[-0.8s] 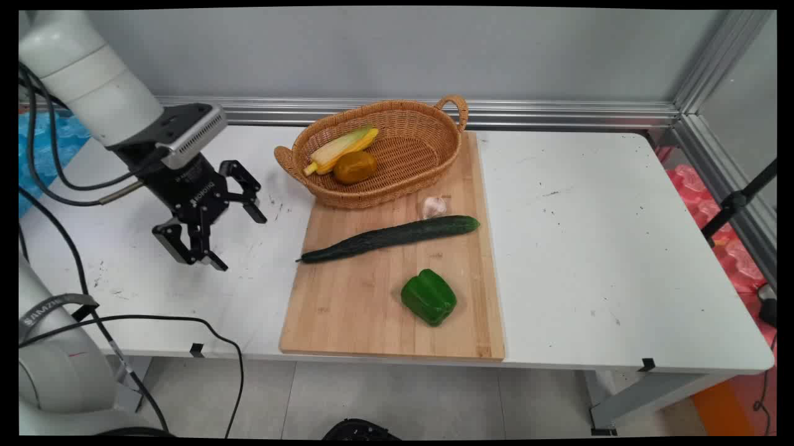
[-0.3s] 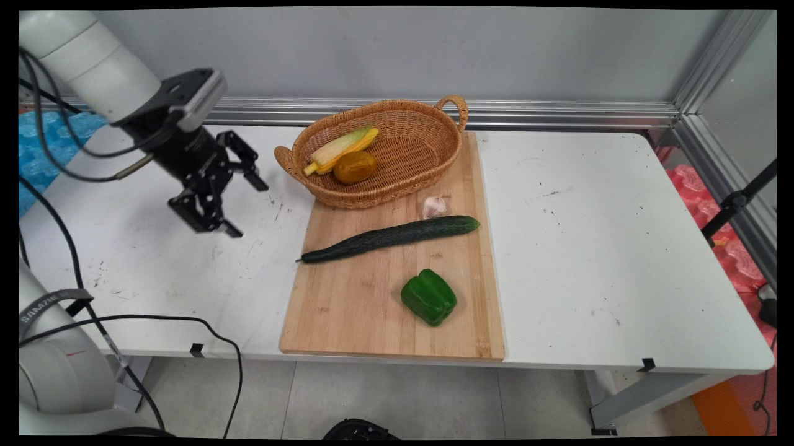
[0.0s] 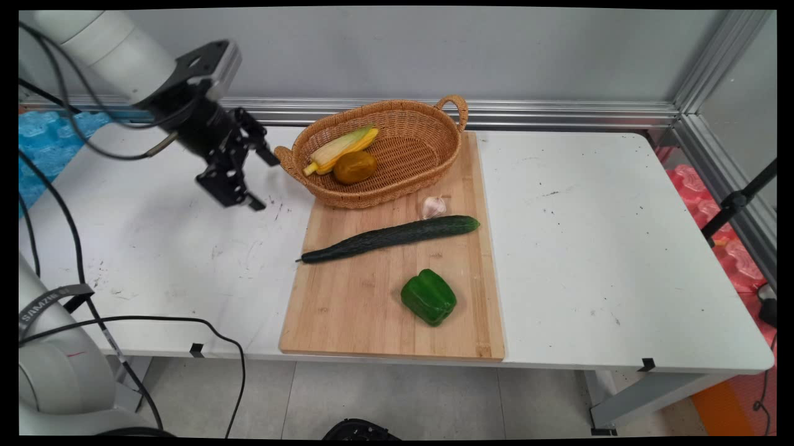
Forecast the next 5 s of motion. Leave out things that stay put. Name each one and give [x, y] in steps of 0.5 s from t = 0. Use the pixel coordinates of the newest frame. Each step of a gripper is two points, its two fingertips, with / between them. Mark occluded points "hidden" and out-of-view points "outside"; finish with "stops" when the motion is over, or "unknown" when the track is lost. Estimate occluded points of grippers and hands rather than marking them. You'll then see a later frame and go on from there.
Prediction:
yellow-brown potato: [356, 167] [356, 167] [356, 167] [356, 167] [356, 168] [356, 168] [355, 156] [360, 149] [364, 167] [358, 217] [352, 263]
black robot gripper: [263, 208]/[278, 164] [296, 176]/[295, 134] [322, 168]/[312, 131] [342, 167]/[327, 133] [353, 172]/[337, 142] [364, 178]/[347, 152] [366, 169]/[351, 144] [368, 168]/[361, 136] [364, 190]/[369, 152] [352, 241]/[368, 204] [345, 286]/[365, 253]

